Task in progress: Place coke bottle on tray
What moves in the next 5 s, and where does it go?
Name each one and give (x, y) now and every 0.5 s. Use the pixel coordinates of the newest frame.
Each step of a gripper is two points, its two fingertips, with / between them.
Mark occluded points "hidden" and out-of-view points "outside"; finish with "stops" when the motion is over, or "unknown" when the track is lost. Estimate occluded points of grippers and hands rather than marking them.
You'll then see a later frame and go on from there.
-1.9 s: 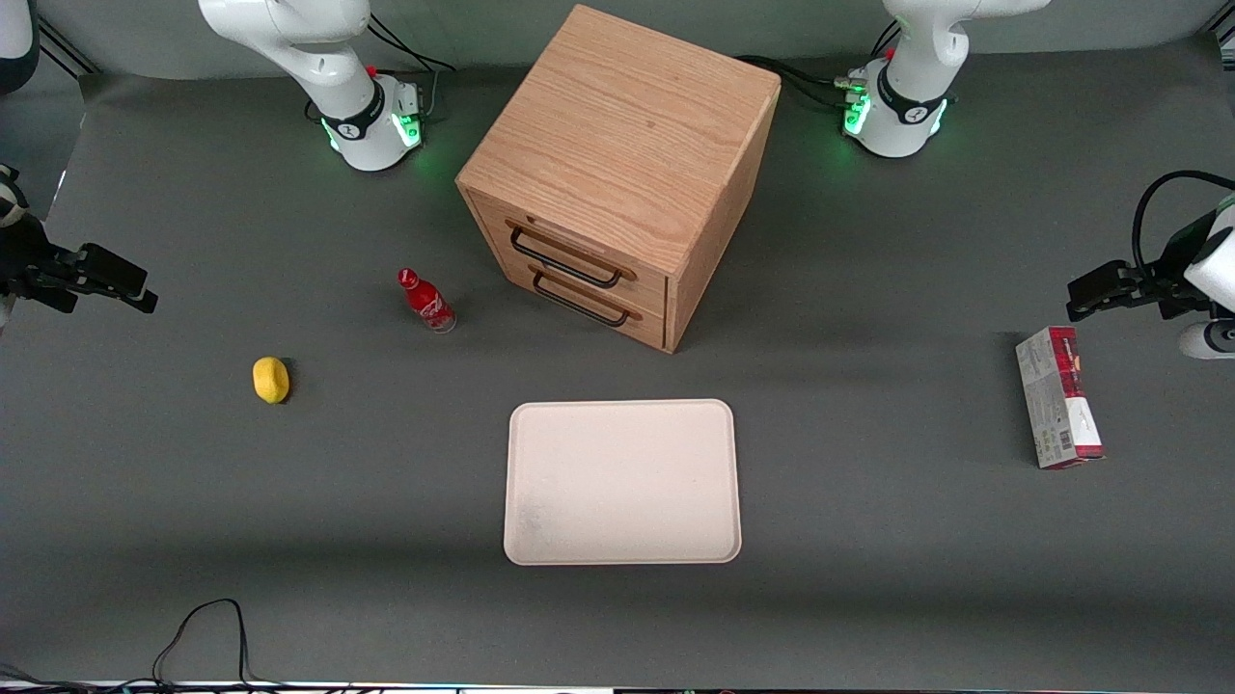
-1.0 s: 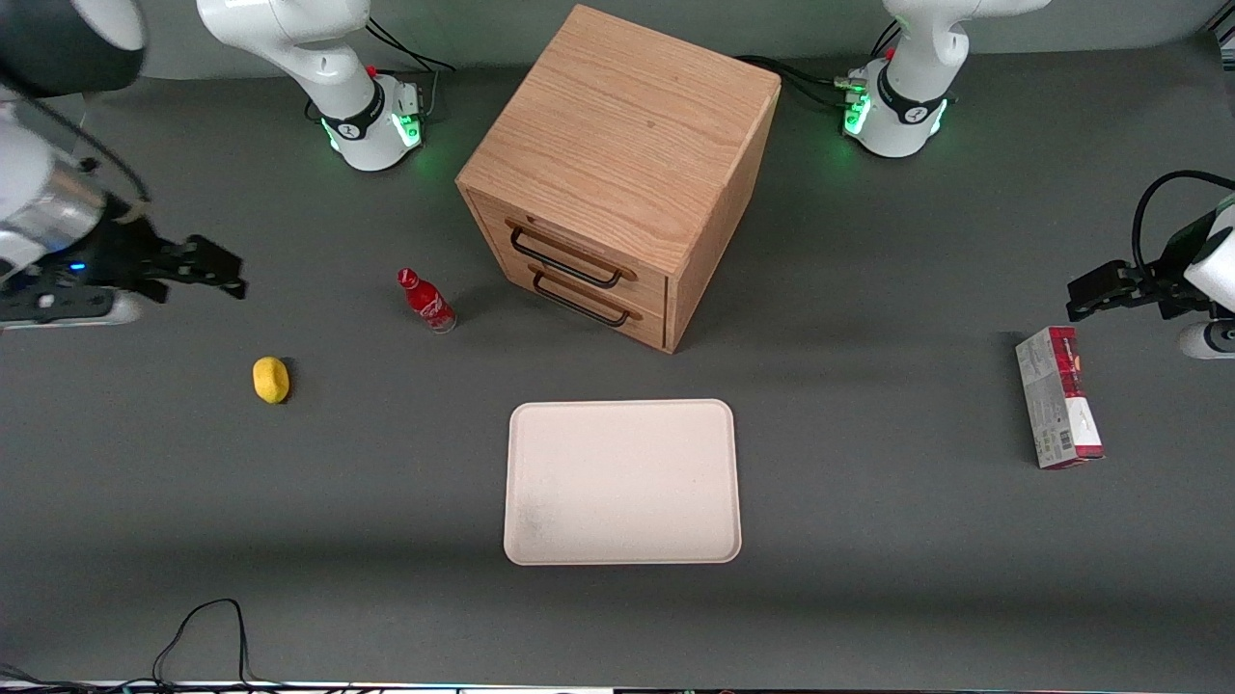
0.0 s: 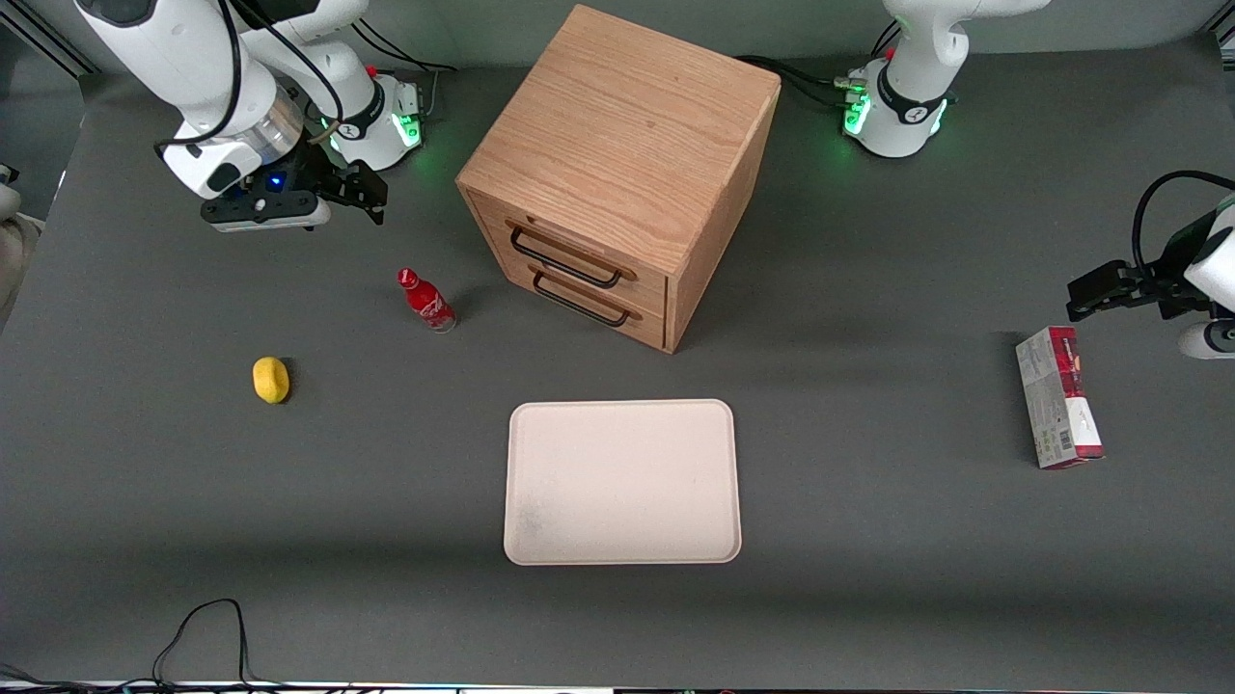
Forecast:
red coke bottle: (428, 303) (428, 303) (428, 303) (428, 303) (428, 303) (428, 303) (426, 303) (409, 305) (383, 308) (376, 326) (441, 399)
gripper: (315, 225)/(378, 219) (345, 255)/(405, 249) (373, 277)/(427, 273) (382, 284)/(434, 279) (384, 287)/(436, 283) (396, 289)/(427, 286) (403, 289)/(421, 287) (363, 269)/(385, 268) (301, 219)/(327, 216) (334, 313)/(361, 311) (411, 374)/(437, 369)

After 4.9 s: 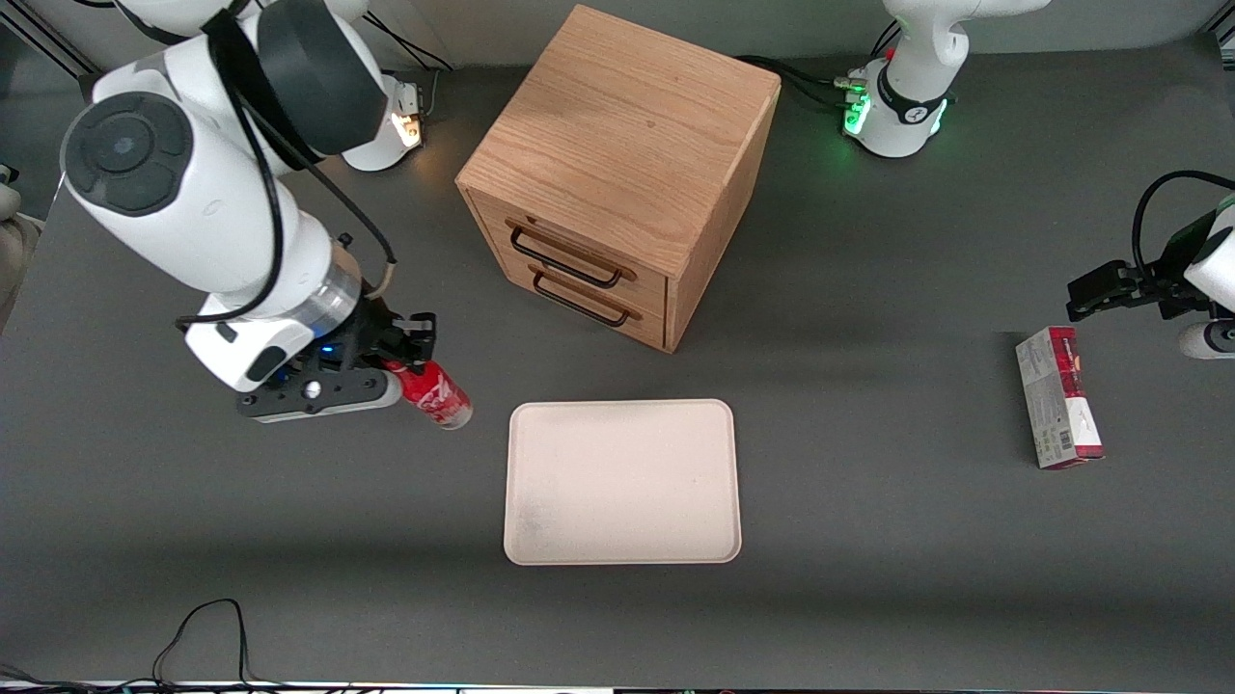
red coke bottle: (432, 391) (475, 431) (509, 471) (522, 494) stops
gripper: (395, 371)/(421, 367) (458, 383)/(483, 378) (471, 458)/(494, 453) (499, 483)/(520, 478) (505, 489)/(525, 484) (484, 493)/(542, 479) (457, 471)/(522, 456) (375, 383)/(452, 369) (241, 355)/(321, 347) (142, 325)/(222, 319) (92, 314)/(170, 313)

